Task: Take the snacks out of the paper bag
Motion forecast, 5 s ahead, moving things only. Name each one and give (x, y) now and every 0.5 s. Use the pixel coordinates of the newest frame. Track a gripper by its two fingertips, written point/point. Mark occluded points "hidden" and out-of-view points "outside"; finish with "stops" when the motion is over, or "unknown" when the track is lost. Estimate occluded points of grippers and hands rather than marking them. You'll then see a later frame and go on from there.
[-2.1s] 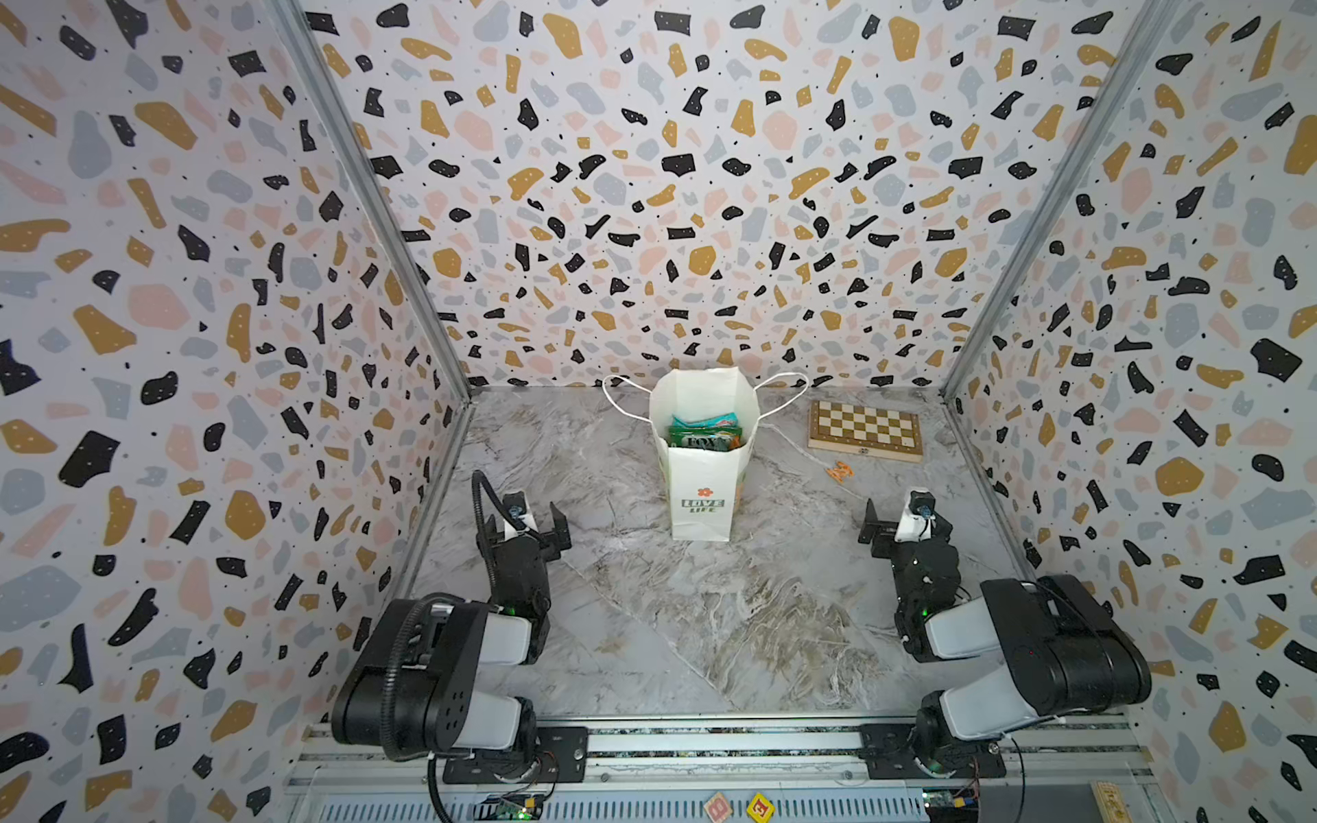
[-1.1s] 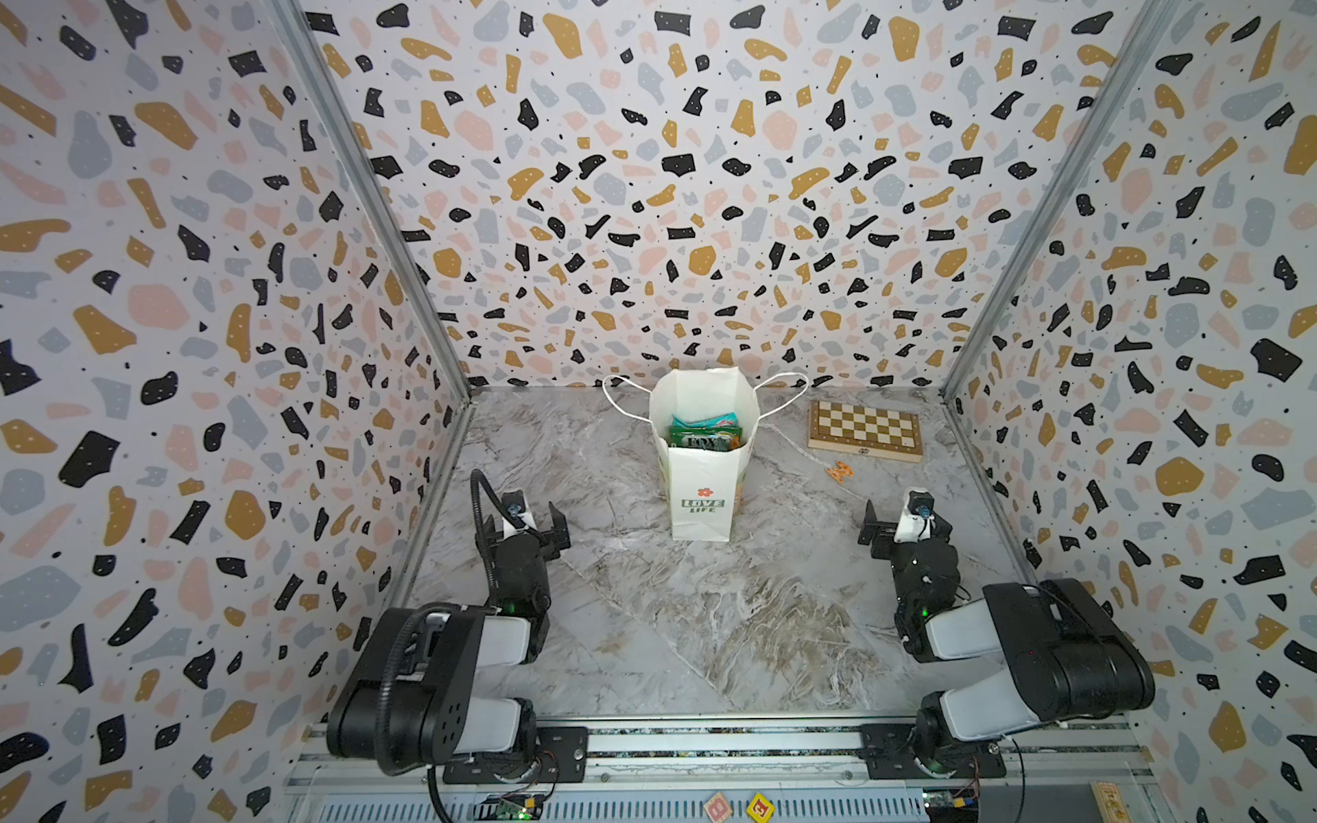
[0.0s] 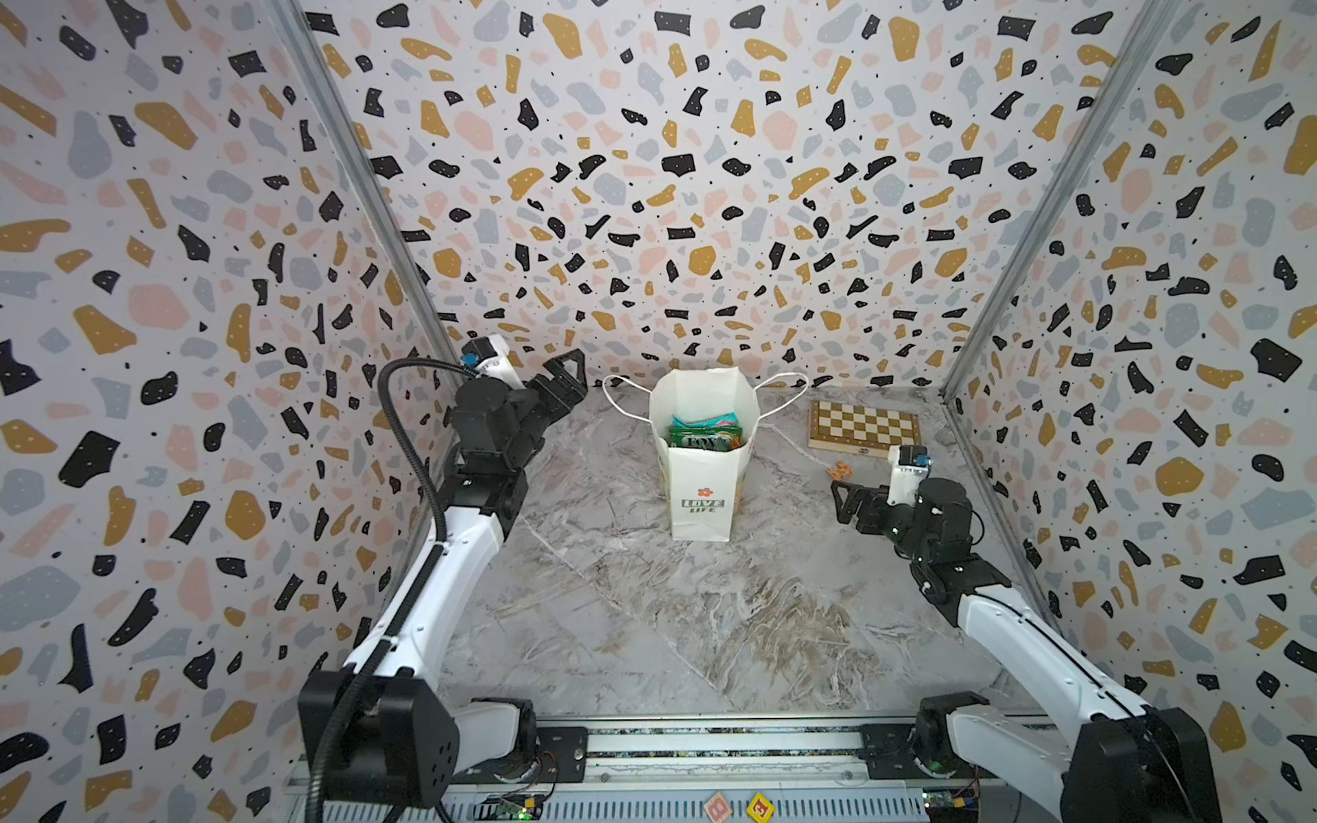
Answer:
white paper bag: (704, 451) (704, 451) (703, 451) (702, 451) (702, 448) (673, 446) (639, 463) (652, 475) (671, 484) (683, 494) (695, 515)
green and yellow snack packet: (704, 449) (704, 449) (703, 449) (702, 449) (701, 446) (667, 442) (628, 457) (647, 473) (663, 490) (673, 500) (685, 513)
teal snack packet: (704, 432) (704, 432) (703, 432) (702, 432) (702, 430) (677, 430) (642, 441) (672, 461) (686, 480) (694, 489) (702, 502)
orange snack packet: hidden hidden hidden hidden hidden hidden hidden hidden (675, 500) (679, 509) (688, 528)
robot's left gripper: (549, 378)/(583, 355) (599, 370)/(615, 357) (620, 370)/(620, 369) (630, 351)/(631, 351) (649, 342)/(650, 341) (657, 351)/(658, 351) (652, 374)/(653, 374) (675, 419)/(676, 419) (697, 440)/(698, 440) (713, 451)/(714, 451) (726, 447)/(727, 447)
robot's right gripper: (834, 483)/(877, 487) (832, 480)/(874, 484) (829, 483)/(871, 487) (780, 489)/(814, 489) (740, 481)/(771, 477) (684, 502)/(711, 492) (634, 516)/(660, 502) (677, 543)/(707, 525) (768, 530)/(811, 522) (798, 502)/(846, 495) (737, 535)/(766, 507)

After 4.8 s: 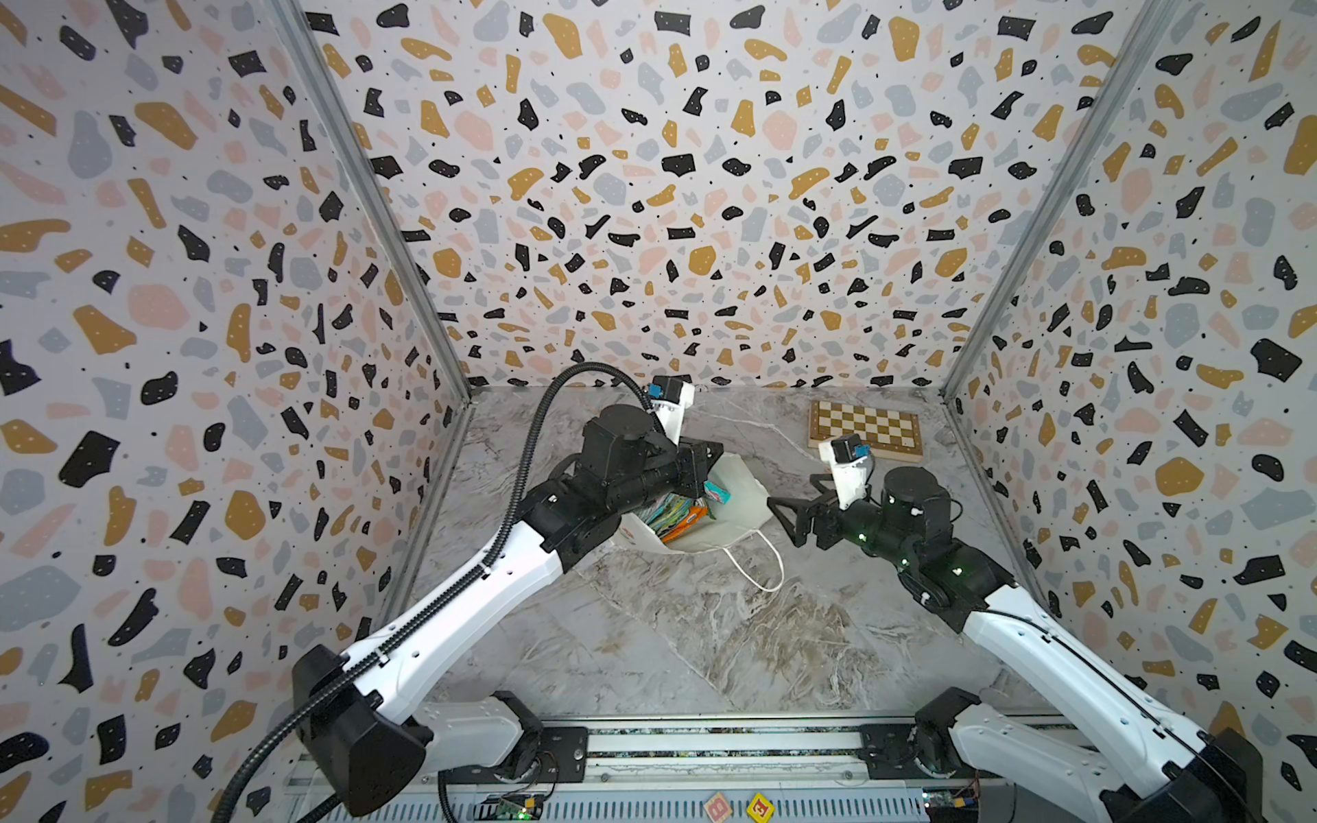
white paper bag: (694, 504) (695, 527) (694, 529) (694, 529) (694, 529) (694, 529) (694, 532) stops
green and yellow snack packet: (679, 508) (692, 519) (694, 521) (694, 521) (694, 521) (694, 521) (695, 522) (697, 523) (701, 523) (709, 523) (715, 522)
orange snack packet: (683, 521) (694, 535) (696, 537) (696, 537) (696, 539) (696, 541) (697, 542) (698, 543) stops
robot's right gripper: (768, 504)/(806, 483) (717, 556)/(739, 529) (711, 569)/(727, 546) (714, 562)/(729, 547) (711, 534)/(725, 523) (708, 525)/(722, 516) (712, 526)/(724, 518) (705, 518)/(713, 513) (714, 521)/(714, 521) (722, 534)/(722, 534) (728, 536)/(729, 536)

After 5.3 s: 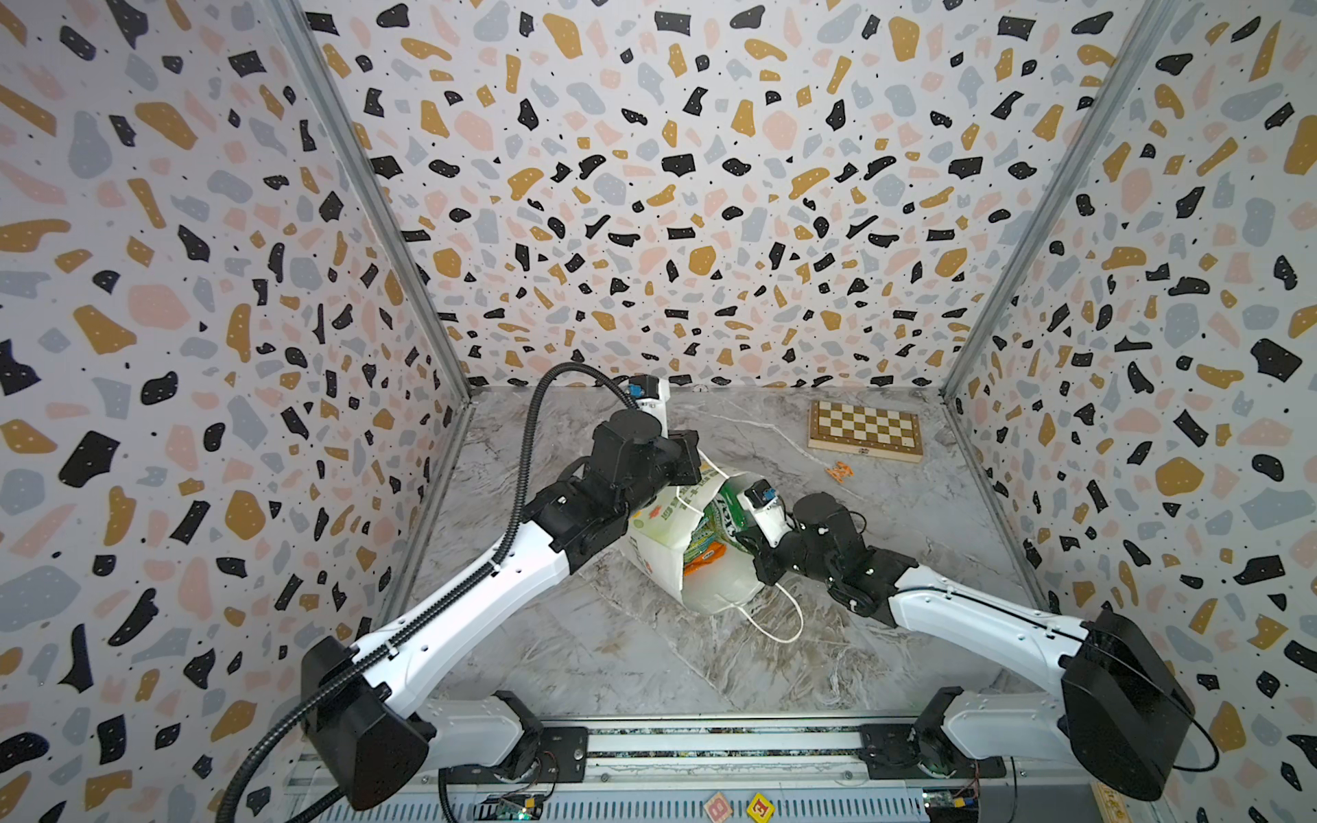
green and yellow snack packet: (718, 521) (731, 516) (763, 506) (823, 479) (845, 469) (815, 465) (809, 471) (810, 483) (811, 494) stops
robot's right gripper: (734, 537)/(734, 537) (748, 539)/(749, 539) (770, 522)/(771, 522) (827, 473)/(828, 472) (857, 451)/(858, 451) (805, 454)/(805, 454) (794, 474)/(795, 474) (811, 489)/(813, 489) (818, 495)/(847, 493) (836, 485)/(871, 485) (801, 500)/(826, 486)

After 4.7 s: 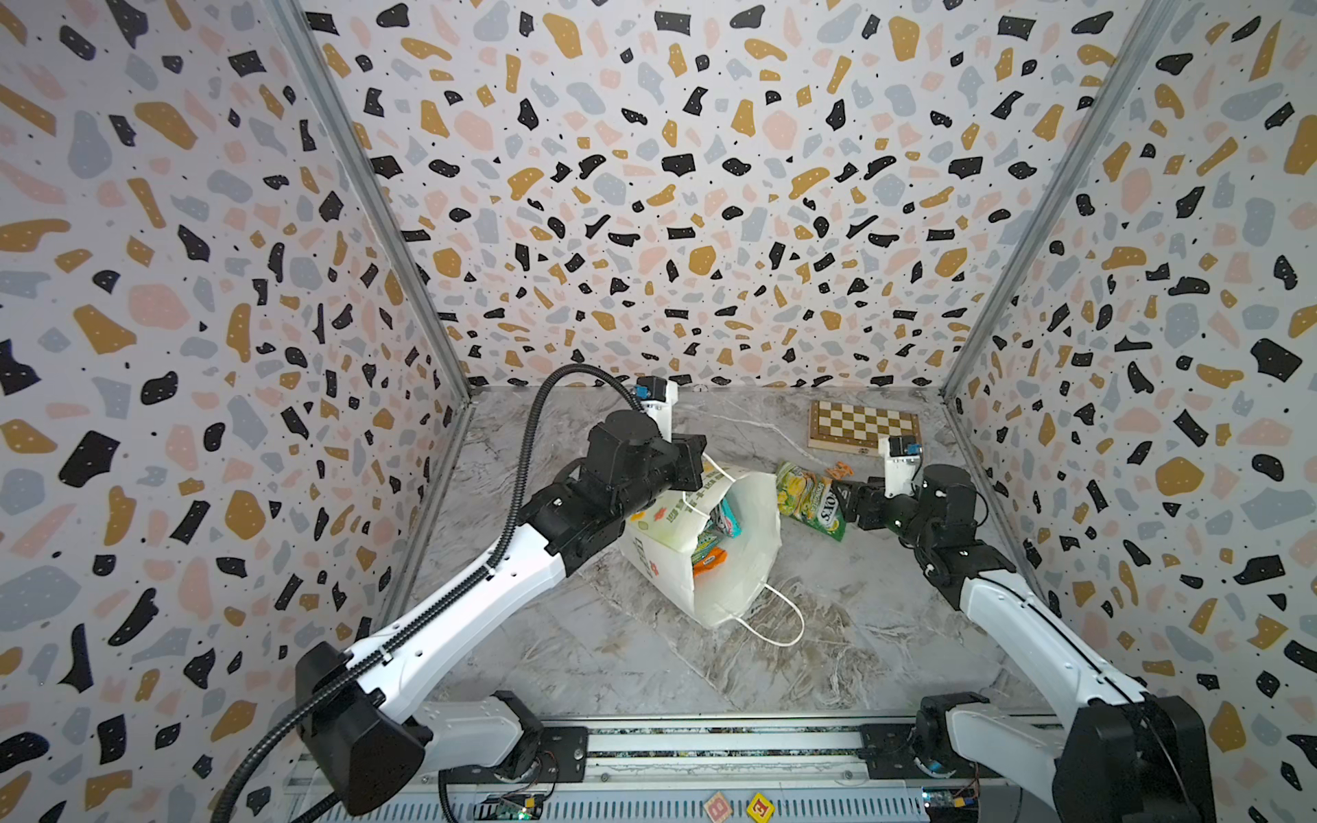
teal snack packet: (712, 525) (712, 525) (712, 525) (712, 525) (715, 523) (716, 521) (716, 518) hidden hidden hidden (728, 504)
robot's right gripper: (832, 483)/(865, 480) (785, 514)/(805, 493) (732, 551)/(745, 523) (715, 564)/(731, 540) (718, 544)/(738, 527) (721, 533)/(740, 521) (721, 527)/(738, 518) (717, 512)/(738, 501) (712, 506)/(713, 505) (732, 522)/(733, 522) (743, 532)/(744, 532)

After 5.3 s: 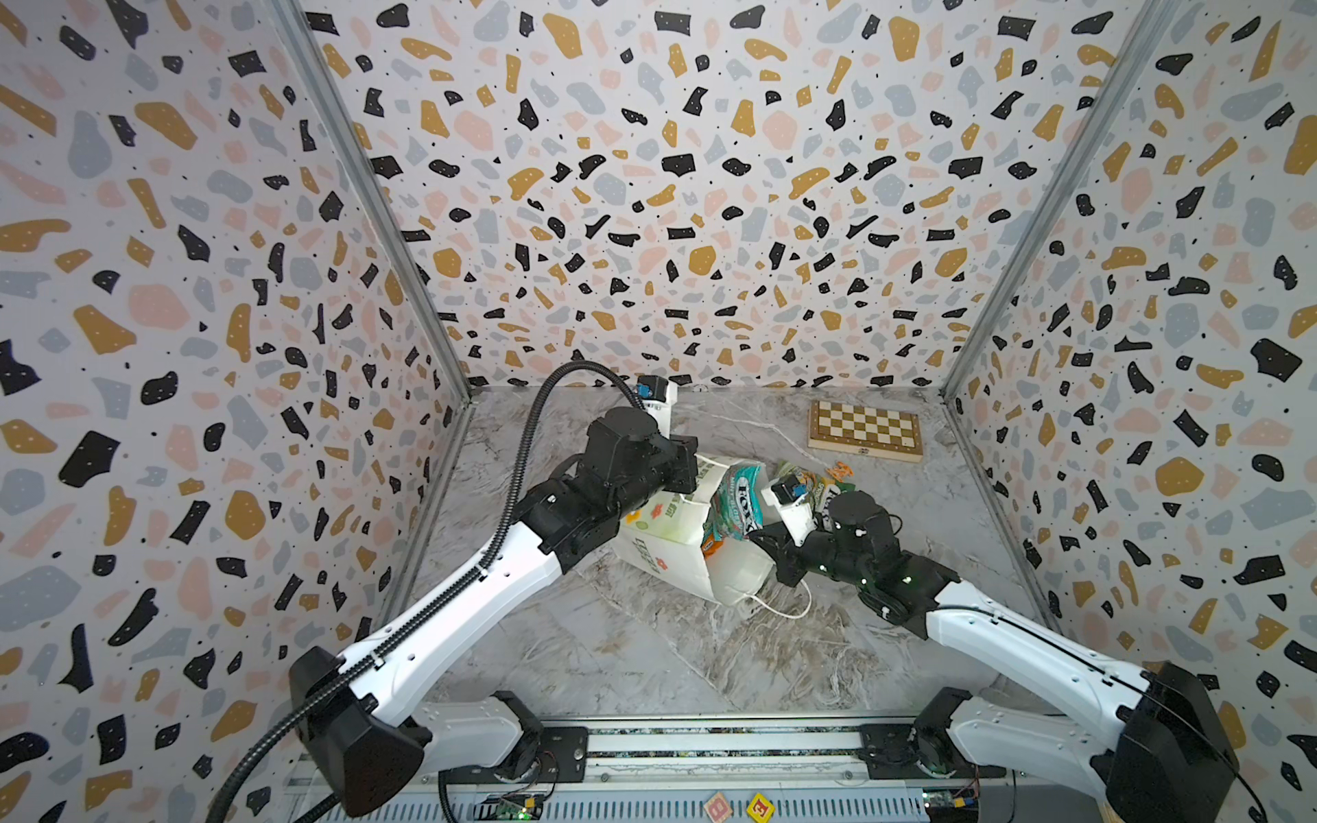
teal snack packet: (735, 504) (756, 493) (805, 467) (878, 444) (921, 451) (920, 463) (910, 475) (912, 484) (919, 494) (932, 504) (934, 504)
robot's right gripper: (749, 536)/(749, 536) (761, 531)/(761, 530) (808, 494)/(809, 494) (867, 458)/(867, 458) (916, 453)/(916, 453) (909, 456)/(909, 456) (906, 476)/(906, 476) (913, 481)/(930, 485) (926, 481)/(961, 494) (884, 457)/(915, 460) (777, 516)/(795, 497)

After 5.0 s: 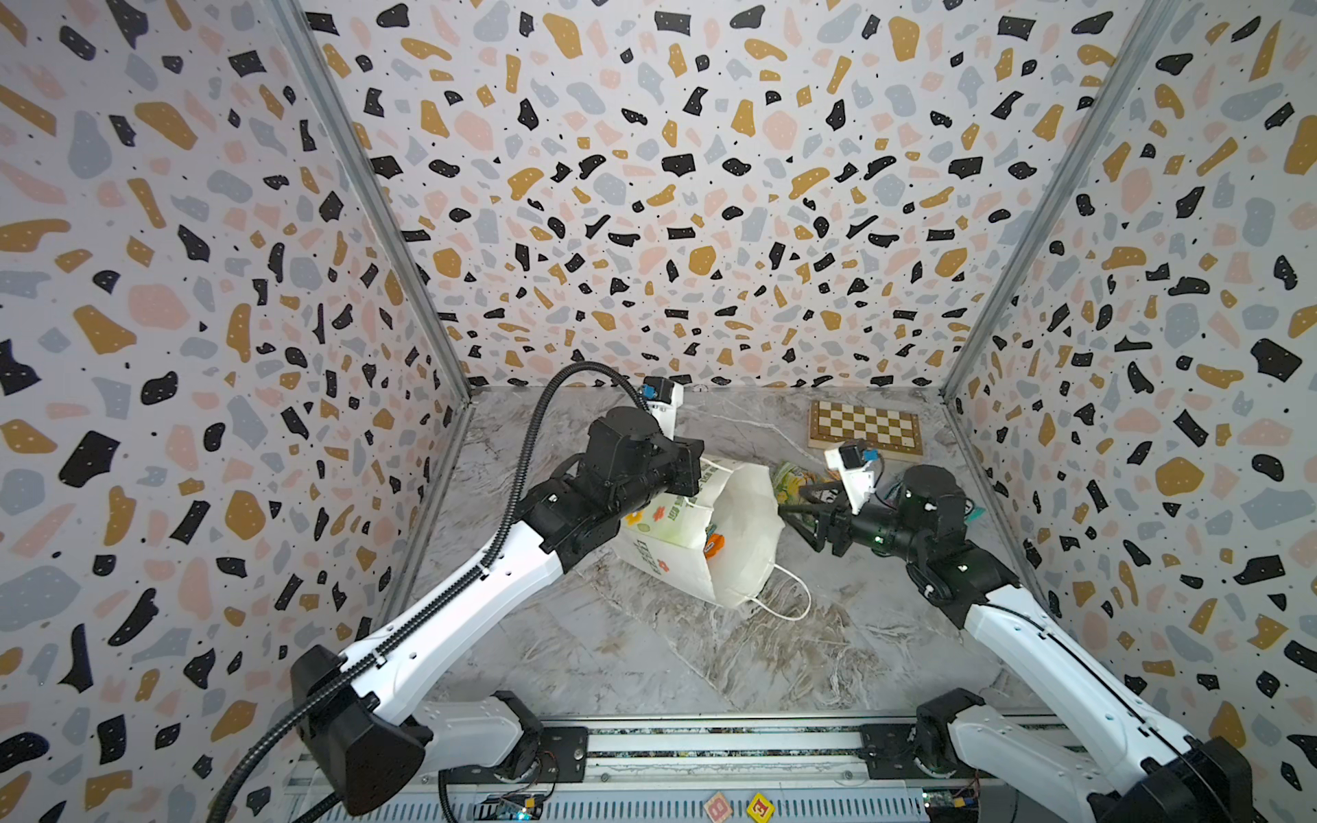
robot's left gripper: (702, 445)/(703, 445) (700, 442)/(700, 442) (698, 449)/(699, 450) (699, 456)/(700, 456) (701, 456)/(702, 457) (702, 457)/(703, 457) (703, 459)/(704, 459) (704, 461)/(705, 461) (701, 463)/(702, 463) (685, 456)/(686, 456) (676, 451)/(677, 451)
robot's right gripper: (777, 516)/(795, 496) (724, 573)/(738, 551) (697, 573)/(715, 558) (678, 545)/(694, 541) (671, 537)/(685, 539) (665, 530)/(677, 536) (664, 523)/(675, 533) (661, 516)/(670, 526) (663, 515)/(663, 516) (670, 516)/(670, 516) (677, 522)/(678, 522)

